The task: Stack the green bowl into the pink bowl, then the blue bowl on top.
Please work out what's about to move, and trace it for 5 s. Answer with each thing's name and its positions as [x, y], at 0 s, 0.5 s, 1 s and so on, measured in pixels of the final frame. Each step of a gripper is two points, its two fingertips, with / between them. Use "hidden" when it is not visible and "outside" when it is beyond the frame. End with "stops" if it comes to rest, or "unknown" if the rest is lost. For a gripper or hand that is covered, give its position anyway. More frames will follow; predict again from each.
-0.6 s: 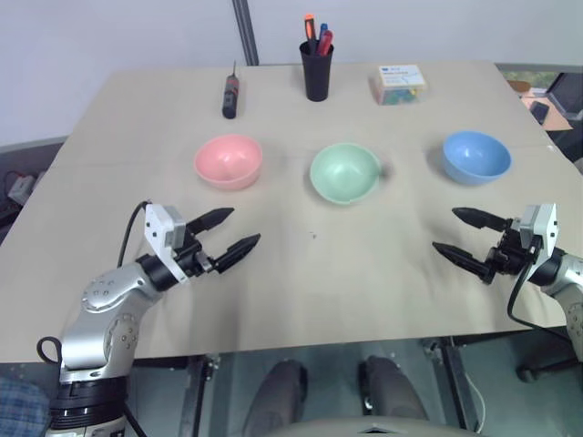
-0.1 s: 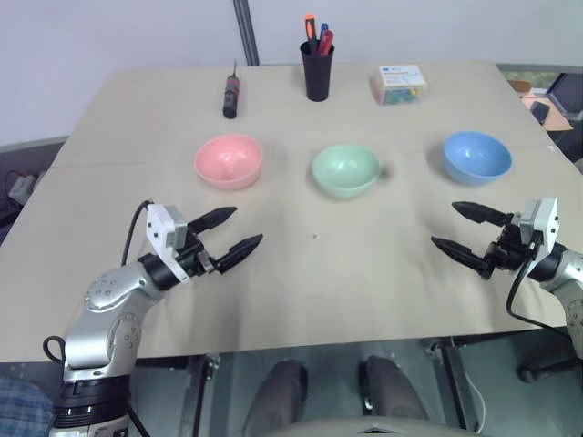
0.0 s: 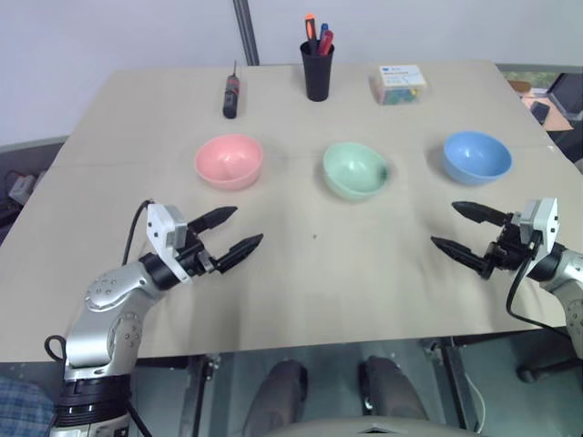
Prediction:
pink bowl: [229, 162] [231, 161] [233, 161] [233, 160] [260, 189] [287, 218] [303, 236] stops
green bowl: [355, 170] [355, 171] [354, 172] [353, 172] [351, 172] [349, 172] [348, 172] [348, 172] [348, 172] [348, 172] [349, 155]
left gripper: [238, 208]/[264, 234] [235, 193]/[261, 218] [233, 179]/[257, 203] [234, 171]/[251, 185] [263, 206]/[272, 220] [292, 240]/[293, 256] [302, 243]/[298, 269] [243, 208]/[252, 237] [194, 183]/[214, 214] [187, 197]/[205, 232] [192, 187]/[211, 221]
right gripper: [451, 204]/[430, 238] [440, 195]/[419, 232] [430, 187]/[408, 227] [423, 183]/[399, 224] [423, 183]/[400, 225] [424, 184]/[400, 225] [420, 182]/[397, 224] [398, 172]/[380, 214] [376, 168]/[364, 207] [354, 186]/[353, 207] [349, 180]/[344, 192]

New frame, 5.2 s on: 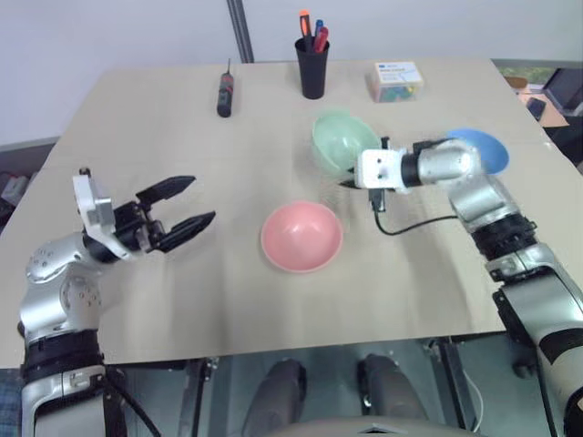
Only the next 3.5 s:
green bowl: [346, 146] [313, 207] [305, 231] [301, 233] [296, 234] [298, 234] [303, 234] [305, 234]
blue bowl: [475, 156] [475, 156] [477, 156] [471, 153] [466, 145] [410, 142] [331, 179] [305, 218]
left gripper: [196, 178]/[216, 212] [217, 174]/[230, 209] [232, 165]/[244, 200] [252, 152]/[264, 190] [263, 147]/[274, 188] [254, 154]/[264, 195] [234, 173]/[243, 211] [225, 183]/[233, 218]
right gripper: [347, 170]/[339, 184] [312, 195]/[314, 227] [347, 168]/[344, 212] [422, 148]/[408, 184] [446, 155]/[435, 171] [396, 167]/[391, 176] [328, 214]/[327, 226] [320, 187]/[317, 219]

